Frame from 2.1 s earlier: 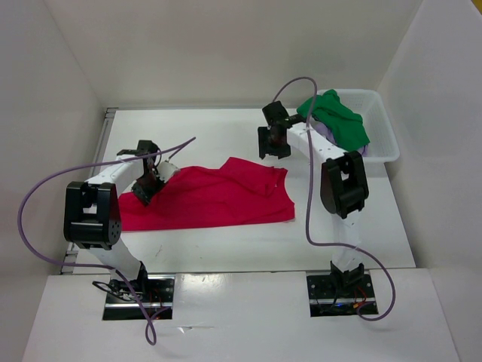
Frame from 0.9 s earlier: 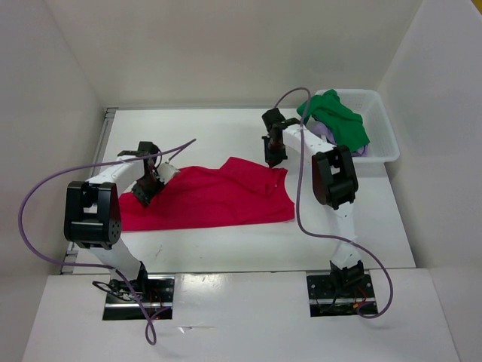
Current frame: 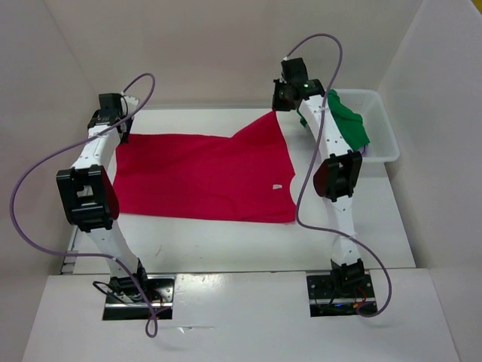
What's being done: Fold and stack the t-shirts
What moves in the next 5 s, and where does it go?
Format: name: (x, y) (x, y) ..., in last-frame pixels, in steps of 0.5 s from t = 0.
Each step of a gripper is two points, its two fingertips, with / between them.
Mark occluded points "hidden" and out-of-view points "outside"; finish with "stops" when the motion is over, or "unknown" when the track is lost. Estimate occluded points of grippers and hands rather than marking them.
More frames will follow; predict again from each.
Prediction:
red t-shirt: (206, 175) (205, 180) (202, 171) (201, 176) (197, 183) (196, 185) (195, 186) stops
robot's left gripper: (119, 139)/(119, 139) (118, 141)/(118, 141) (121, 130)/(121, 130) (123, 148)/(123, 148) (107, 156)/(107, 156) (108, 163)/(108, 163) (112, 167)/(112, 167) (111, 171)/(111, 171) (106, 178)/(107, 179) (97, 162)/(108, 166) (104, 172)/(118, 177)
robot's right gripper: (273, 110)/(273, 110) (271, 138)/(271, 138) (264, 115)/(264, 115) (258, 151)/(258, 151) (272, 168)/(272, 168) (269, 170)/(269, 170) (267, 184)/(267, 184) (267, 191)/(267, 191) (267, 197)/(267, 197) (269, 197)/(269, 197) (271, 196)/(271, 196)

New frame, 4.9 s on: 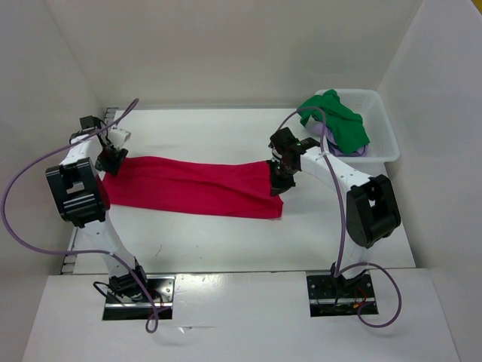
robot's left gripper: (103, 170)/(116, 176) (112, 176)/(112, 176) (110, 151)/(110, 151) (112, 131)/(112, 131) (108, 166)/(108, 166) (105, 170)/(105, 170) (97, 168)/(109, 177) (91, 137)/(111, 144) (106, 153)/(117, 156) (104, 157)/(107, 158) (79, 140)/(101, 145)
robot's right gripper: (271, 195)/(271, 195) (271, 195)/(271, 195) (277, 169)/(277, 169) (276, 168)/(276, 168) (268, 194)/(268, 194) (268, 198)/(268, 198) (262, 204)/(272, 204) (268, 159)/(287, 164) (272, 164)/(277, 165) (276, 155)/(282, 157) (275, 143)/(293, 147)

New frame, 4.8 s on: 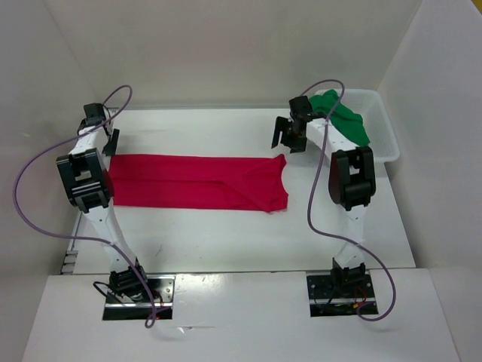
robot's left gripper: (84, 150)/(105, 154) (169, 107)/(183, 123) (236, 168)/(241, 182) (243, 173)/(246, 180) (243, 180)/(243, 180) (243, 182)/(243, 182) (243, 182)/(243, 182) (242, 173)/(242, 173) (232, 169)/(232, 169) (230, 161)/(230, 161) (223, 157)/(230, 162)
robot's right gripper: (272, 147)/(289, 151) (284, 171)/(286, 171) (285, 188)/(290, 190) (285, 192)/(292, 194) (268, 205)/(279, 207) (264, 207)/(273, 208) (267, 209)/(267, 209) (264, 192)/(264, 192) (268, 169)/(268, 169) (272, 167)/(272, 167) (266, 164)/(277, 165)

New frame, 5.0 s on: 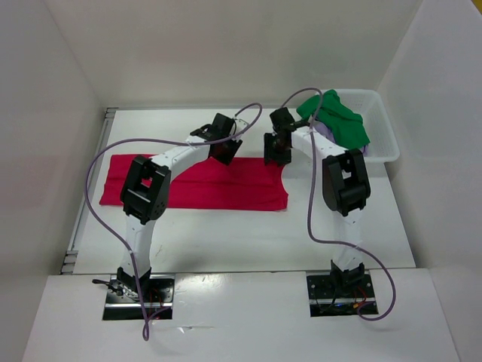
red t-shirt: (196, 183) (196, 183) (196, 183) (196, 183) (196, 183) (196, 183) (195, 174) (194, 165) stops
robot's left gripper: (223, 157)/(230, 162) (193, 147)/(208, 155) (115, 152)/(134, 155) (106, 164)/(124, 166) (99, 153)/(119, 156) (94, 157)/(115, 160) (81, 162)/(105, 163) (94, 173)/(117, 174) (74, 170)/(101, 166) (95, 174)/(117, 173) (104, 177)/(121, 179)
robot's right gripper: (266, 164)/(277, 165) (270, 177)/(279, 179) (266, 181)/(274, 184) (271, 187)/(271, 187) (273, 189)/(289, 196) (279, 208)/(279, 208) (278, 155)/(278, 155) (260, 120)/(282, 123) (205, 168)/(232, 163) (157, 199)/(169, 197) (165, 193)/(185, 191)

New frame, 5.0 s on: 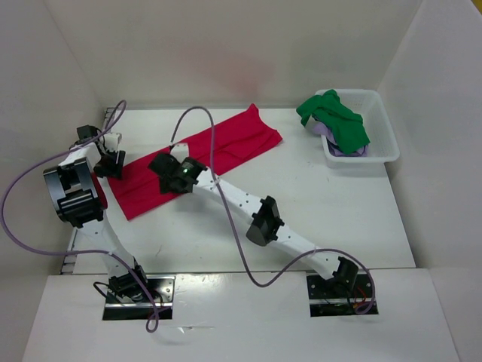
red t-shirt: (194, 162) (194, 162) (192, 162) (195, 164) (206, 168) (217, 177) (225, 183) stops
robot's left gripper: (104, 177)/(121, 179) (106, 176)/(120, 178) (109, 176)/(118, 178) (115, 181)/(123, 184) (149, 197)/(153, 204) (178, 224)/(180, 231) (177, 219)/(183, 232) (143, 187)/(164, 203) (131, 186)/(155, 199) stops
robot's right gripper: (169, 189)/(189, 187) (263, 119)/(284, 124) (265, 143)/(282, 147) (272, 143)/(272, 143) (273, 129)/(273, 129) (265, 115)/(273, 117) (259, 116)/(281, 118) (234, 197)/(259, 199) (204, 256)/(223, 259) (210, 256)/(227, 260) (224, 252)/(225, 252)

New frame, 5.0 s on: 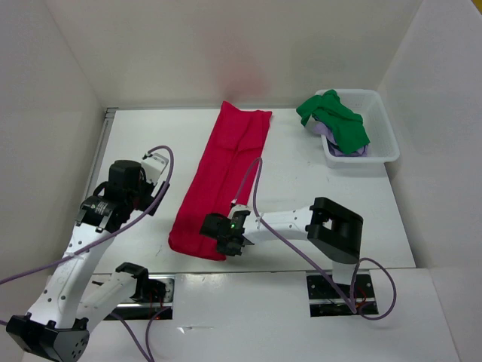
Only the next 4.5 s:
red t-shirt: (224, 184) (233, 189) (233, 189) (233, 189) (233, 189) (233, 189) (233, 189) (234, 187) (234, 176) (234, 165)
robot's left gripper: (130, 186)/(154, 199) (138, 168)/(157, 190) (179, 208)/(171, 225) (211, 237)/(195, 247) (204, 248)/(187, 256) (204, 255)/(191, 261) (201, 259)/(198, 261) (205, 255)/(205, 255) (208, 214)/(208, 214) (214, 171)/(214, 171)
robot's right gripper: (225, 252)/(225, 252) (251, 256)/(256, 258) (250, 247)/(269, 250) (255, 251)/(274, 252) (254, 253)/(273, 255) (249, 260)/(268, 262) (250, 264)/(262, 265) (254, 263)/(254, 263) (251, 227)/(251, 227) (257, 179)/(257, 179)

